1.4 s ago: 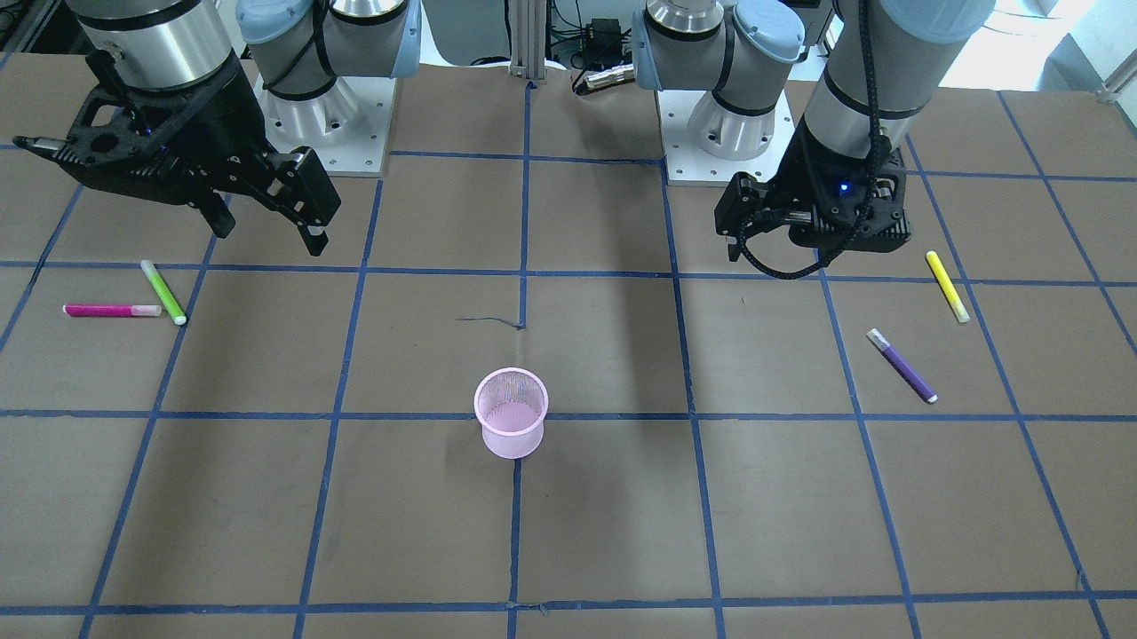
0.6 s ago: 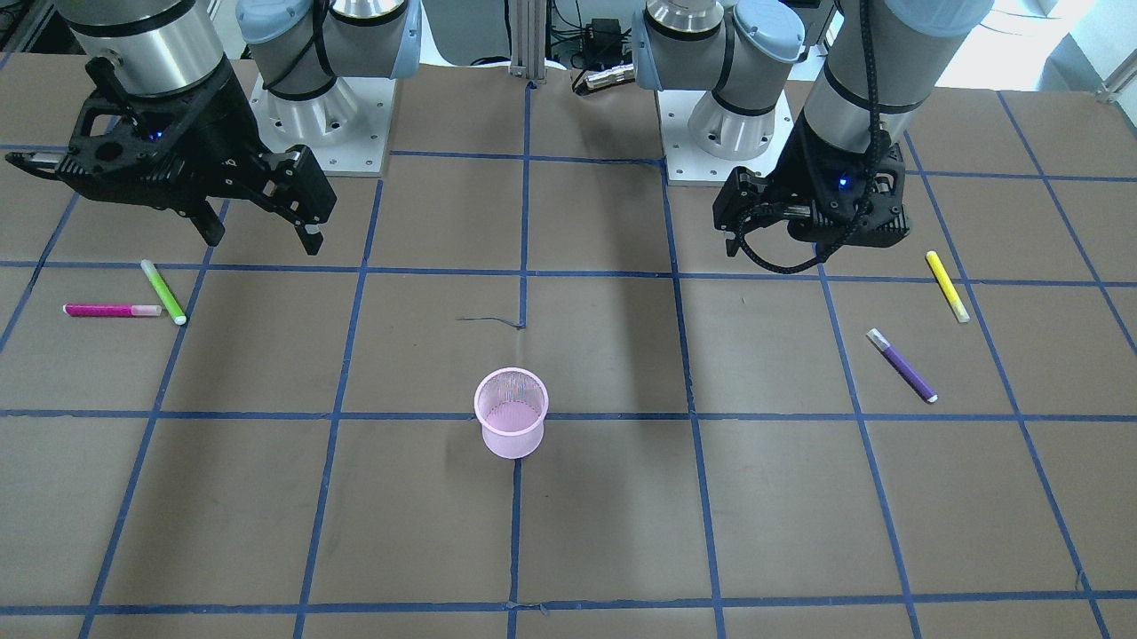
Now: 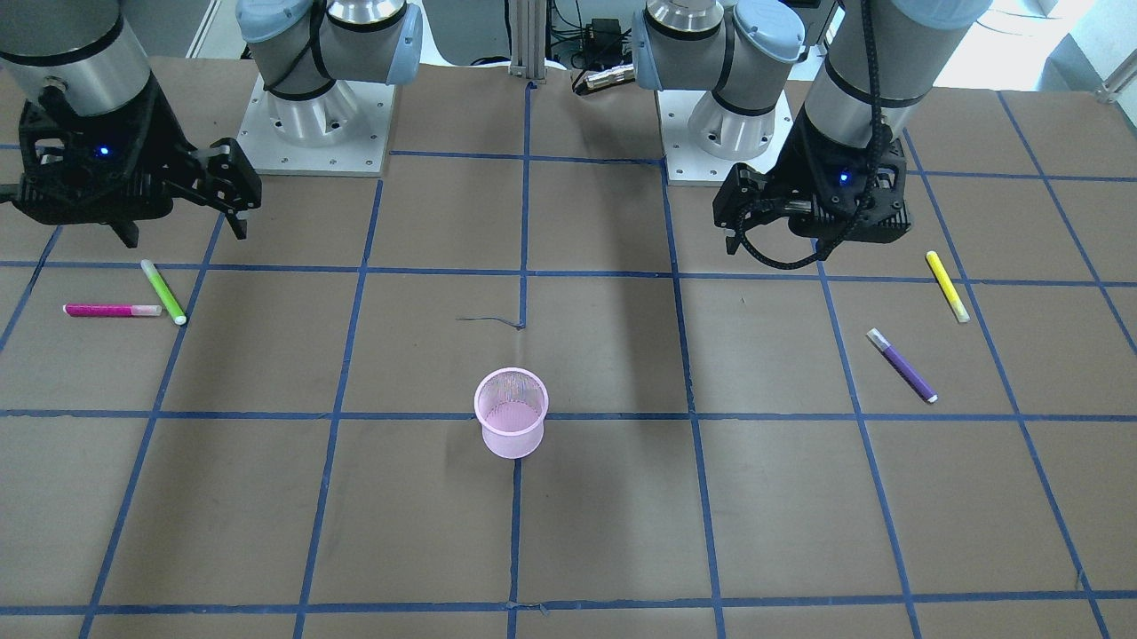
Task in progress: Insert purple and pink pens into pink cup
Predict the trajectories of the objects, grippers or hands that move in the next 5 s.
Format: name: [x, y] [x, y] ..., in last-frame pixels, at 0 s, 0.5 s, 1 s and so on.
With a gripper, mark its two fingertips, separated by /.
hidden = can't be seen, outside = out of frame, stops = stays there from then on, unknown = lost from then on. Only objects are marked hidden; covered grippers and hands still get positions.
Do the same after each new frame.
pink pen: [112, 311] [112, 311] [112, 311] [112, 311] [112, 311] [112, 311] [110, 315] [108, 319] [107, 323] [108, 336] [201, 358]
robot's left gripper: [814, 256]/[732, 250] [814, 256]/[733, 251] [812, 260]/[731, 254] [812, 267]/[731, 261] [814, 269]/[733, 263] [815, 270]/[735, 265] [817, 272]/[736, 266] [807, 274]/[727, 267] [816, 273]/[736, 268] [856, 293]/[783, 293] [915, 316]/[854, 325]
robot's right gripper: [239, 232]/[138, 239] [113, 211]/[20, 248] [40, 225]/outside [57, 250]/[4, 299] [98, 267]/[71, 315] [95, 292]/[70, 337] [95, 299]/[75, 338] [93, 318]/[87, 329] [86, 323]/[79, 333] [82, 334]/[74, 345] [159, 361]/[152, 373]

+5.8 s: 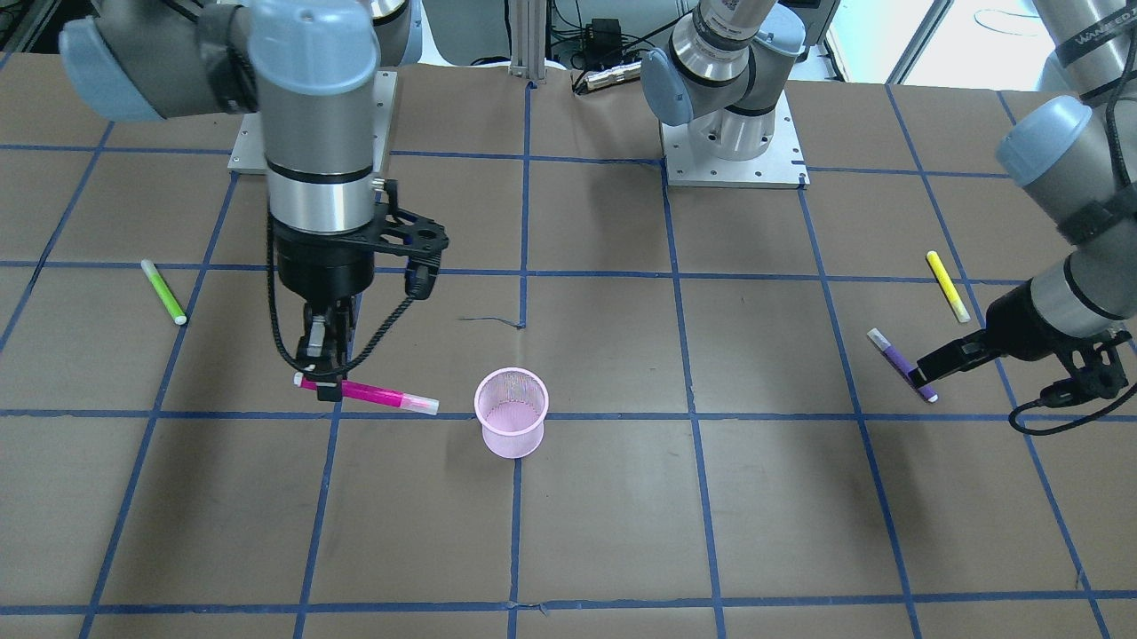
pink pen: [366, 394] [454, 389] [479, 395] [496, 402] [506, 406] stops
purple pen: [902, 366] [902, 366] [902, 366] [902, 366] [906, 367] [916, 369] [890, 387] [842, 409] [772, 418] [683, 415] [594, 413]
robot's left gripper: [964, 362]/[913, 380] [971, 362]/[923, 384] [952, 359]/[909, 382] [942, 375]/[904, 396] [928, 385]/[906, 397] [939, 394]/[927, 401] [961, 421]/[946, 427] [893, 446]/[874, 452] [783, 454]/[762, 460] [649, 438]/[628, 444] [586, 437]/[566, 443]
robot's right gripper: [334, 382]/[330, 396] [422, 375]/[423, 389] [452, 377]/[454, 389] [462, 371]/[467, 396] [449, 355]/[455, 402] [345, 329]/[320, 383] [265, 251]/[202, 304] [282, 219]/[191, 254] [289, 205]/[185, 216] [298, 204]/[198, 198] [314, 214]/[218, 207]

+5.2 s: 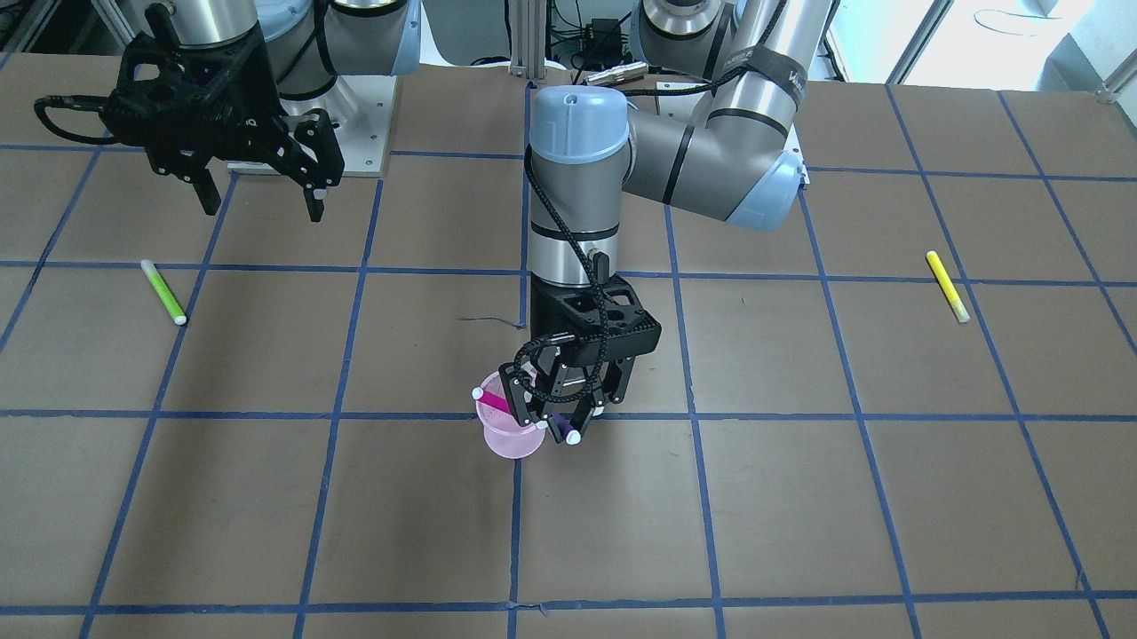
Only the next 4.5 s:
purple pen: [551, 412] [535, 413] [524, 413] stops
robot's left gripper: [567, 440]/[547, 445] [553, 441]/[533, 446] [550, 434]/[530, 439] [549, 431]/[529, 437] [563, 423]/[511, 436] [572, 415]/[498, 431] [648, 408]/[574, 424] [738, 364]/[655, 359] [810, 298]/[728, 294] [827, 264]/[747, 260]
robot's right gripper: [316, 221]/[221, 214] [323, 230]/[230, 226] [330, 234]/[236, 232] [333, 233]/[240, 232] [332, 234]/[239, 233] [331, 234]/[237, 232] [329, 234]/[236, 232] [326, 234]/[232, 232] [314, 256]/[217, 253] [314, 254]/[217, 251]

